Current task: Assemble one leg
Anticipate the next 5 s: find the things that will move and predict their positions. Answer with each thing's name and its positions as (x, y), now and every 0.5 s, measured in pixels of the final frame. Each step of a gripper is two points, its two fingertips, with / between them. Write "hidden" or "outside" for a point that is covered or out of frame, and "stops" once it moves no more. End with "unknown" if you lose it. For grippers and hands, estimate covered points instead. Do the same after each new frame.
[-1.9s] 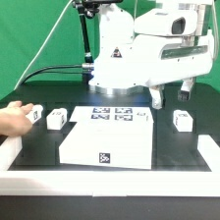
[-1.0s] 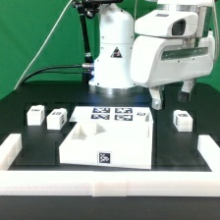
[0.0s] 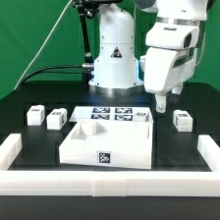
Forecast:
white square tabletop: (109, 142) (109, 142) (109, 142) (109, 142) (109, 142) (109, 142) (109, 143) (109, 143) (122, 146) (148, 153) (161, 156)
gripper: (164, 110)/(174, 102) (147, 117)/(151, 108) (128, 118)/(133, 109) (123, 124)/(125, 114) (118, 132)/(121, 121) (119, 135)/(122, 124) (120, 131)/(121, 128) (121, 130)/(121, 129) (125, 131)/(125, 130) (151, 140)/(150, 138) (163, 141)/(162, 140)

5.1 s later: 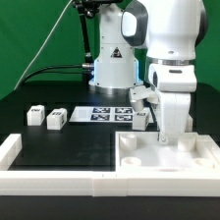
gripper: (163, 142)/(162, 140) (164, 147)/(160, 136) (165, 148)/(160, 135) (170, 126)/(168, 117) (167, 124)/(172, 116) (159, 123)/(183, 118) (170, 120)/(200, 118) (170, 120)/(199, 119) (172, 118)/(200, 117) (162, 117)/(189, 116) (168, 121)/(195, 121)

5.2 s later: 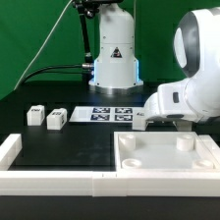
white table leg: (183, 120) (183, 120) (184, 116) (186, 104) (190, 100) (193, 103) (191, 103) (184, 98) (190, 104) (199, 113) (201, 121)
gripper: (169, 122)/(196, 121) (176, 122)/(188, 121) (176, 122)/(188, 121) (180, 95)/(192, 95) (184, 101)/(197, 101) (183, 102)/(197, 101) (184, 101)/(197, 100) (174, 93)/(189, 91) (174, 98)/(188, 97) (182, 115)/(199, 113) (189, 114)/(207, 113)

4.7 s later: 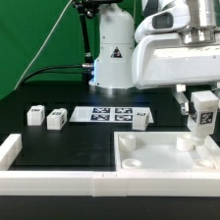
white table leg: (202, 117) (200, 123) (201, 131) (207, 136) (206, 139) (206, 141) stops
gripper: (192, 113)/(209, 112) (188, 116)/(205, 115) (190, 127)/(208, 126) (196, 131)/(214, 129) (197, 133)/(214, 132) (194, 136)/(217, 134) (186, 136)/outside (183, 129)/outside (182, 127)/(218, 122) (182, 132)/outside (179, 134)/(218, 129)

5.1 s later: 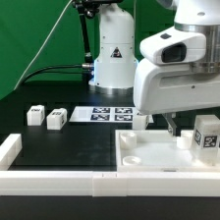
gripper: (179, 134)/(218, 129) (192, 133)/(210, 130) (193, 132)/(212, 131) (196, 130)/(215, 134) (199, 129)/(214, 135) (189, 128)/outside (184, 133)/outside (185, 136)/outside (196, 135)/(213, 132) (193, 133)/(212, 134) (197, 132)/(213, 136)

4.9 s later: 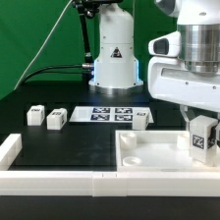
gripper: (196, 132)/(214, 136) (200, 132)/(214, 137) (187, 132)/outside (184, 137)/outside (191, 138)/(218, 135) (196, 137)/(215, 136) (195, 135)/(213, 139) (197, 135)/(211, 140) (186, 135)/outside (185, 138)/outside (188, 140)/outside

